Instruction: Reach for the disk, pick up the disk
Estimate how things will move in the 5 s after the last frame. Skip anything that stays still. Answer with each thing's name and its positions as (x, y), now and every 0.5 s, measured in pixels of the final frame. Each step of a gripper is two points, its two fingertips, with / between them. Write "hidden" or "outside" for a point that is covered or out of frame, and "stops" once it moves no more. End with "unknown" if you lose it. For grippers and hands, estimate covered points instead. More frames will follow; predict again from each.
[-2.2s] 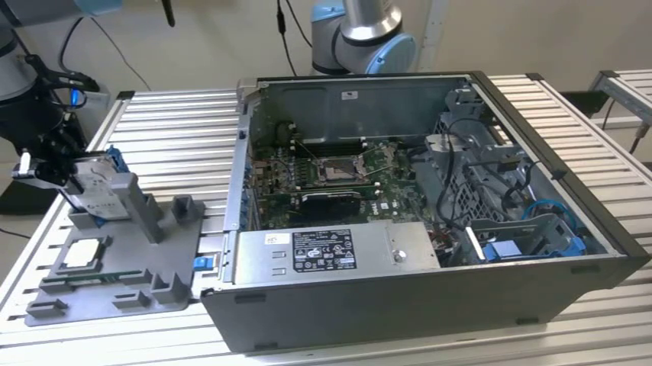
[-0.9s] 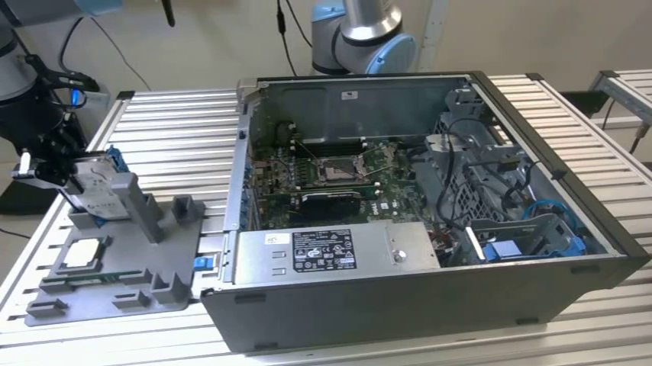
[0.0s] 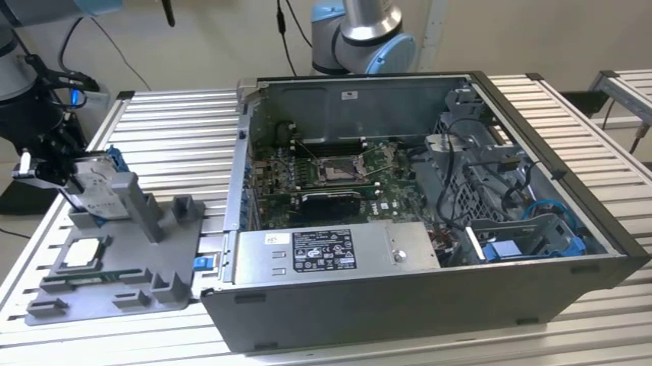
hard disk in blue caddy: (99, 187) (99, 187) (98, 186) (97, 183) (95, 179) (92, 176) (90, 173) (88, 169) (85, 166) (83, 163) (81, 160)
gripper: (79, 191)/(79, 191) (79, 190)/(79, 190) (79, 190)/(79, 190) (77, 187)/(77, 187) (74, 184)/(74, 184) (71, 179)/(71, 179) (68, 176)/(68, 176) (65, 172)/(65, 172) (63, 169)/(63, 169) (61, 167)/(61, 167) (59, 164)/(59, 164)

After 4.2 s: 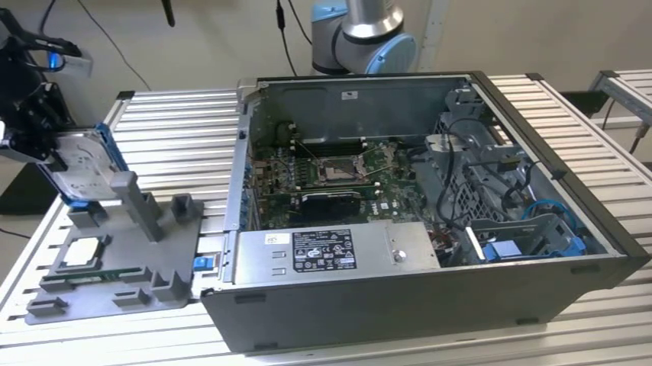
hard disk in blue caddy: (85, 165) (83, 162) (80, 159) (78, 156) (76, 153) (73, 147) (70, 143) (67, 138) (63, 133) (60, 128) (56, 123)
gripper: (62, 168)/(62, 168) (60, 166)/(60, 166) (58, 164)/(58, 164) (57, 161)/(57, 161) (53, 157)/(53, 157) (50, 152)/(50, 152) (46, 147)/(46, 147) (42, 142)/(42, 142) (38, 138)/(38, 138) (34, 133)/(34, 133) (31, 128)/(31, 128)

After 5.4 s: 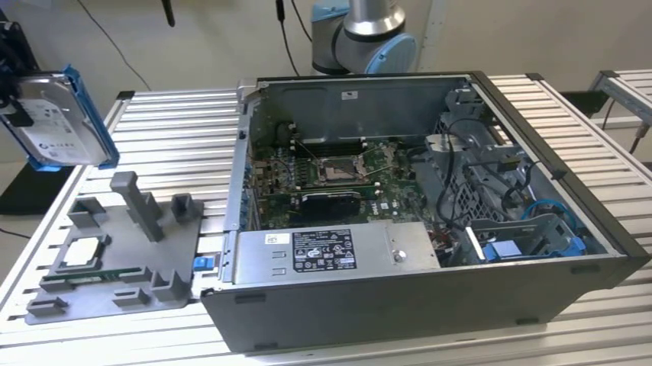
hard disk in blue caddy: (53, 118) (50, 114) (47, 110) (44, 106) (41, 102) (38, 96) (34, 89) (31, 82) (27, 75) (22, 65) (17, 56)
gripper: (28, 124)/(28, 124) (24, 119)/(24, 119) (20, 114)/(20, 114) (17, 110)/(17, 110) (14, 106)/(14, 106) (10, 101)/(10, 101) (4, 93)/(4, 93) outside (1, 82)/(1, 82) outside outside

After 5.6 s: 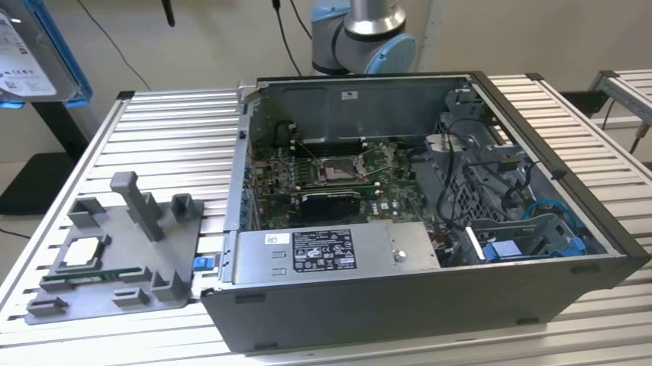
hard disk in blue caddy: (11, 44) (5, 32) (1, 20) (0, 11) (0, 4) (0, 1) (0, 0) (0, 0) (0, 0) (0, 0) (8, 0)

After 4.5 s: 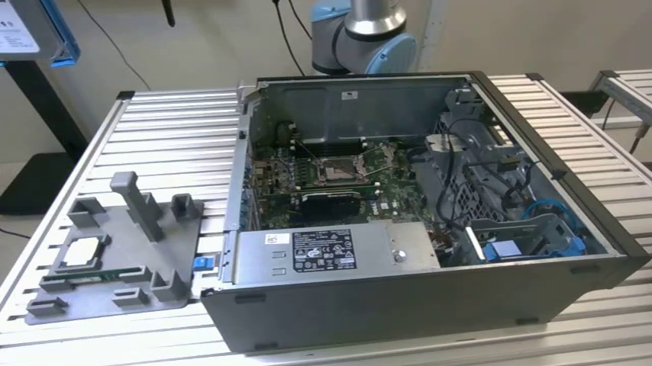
hard disk in blue caddy: (0, 0) (8, 0) (16, 0) (25, 0) (41, 0) (56, 0) (70, 0) (87, 0) (105, 0) (122, 0) (138, 0)

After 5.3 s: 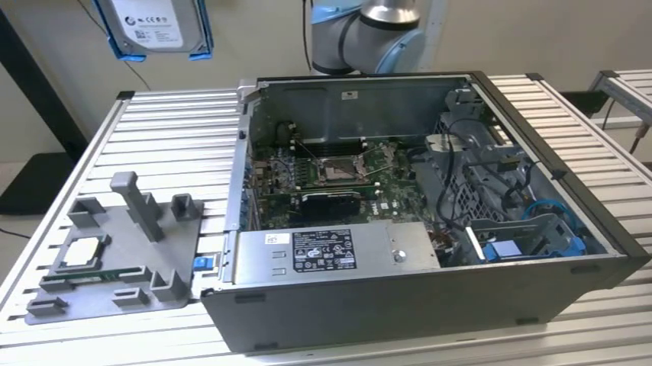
hard disk in blue caddy: (148, 0) (164, 0) (180, 0) (195, 0) (215, 0) (235, 0) (253, 0) (274, 0) (295, 0) (311, 0) (326, 0)

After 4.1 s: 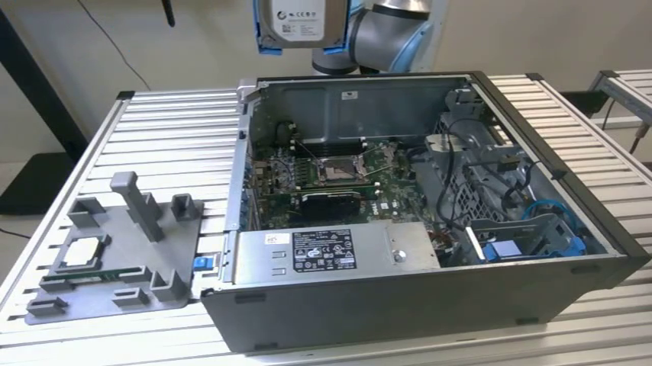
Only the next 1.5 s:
hard disk in blue caddy: (300, 0) (314, 0) (329, 0) (344, 0)

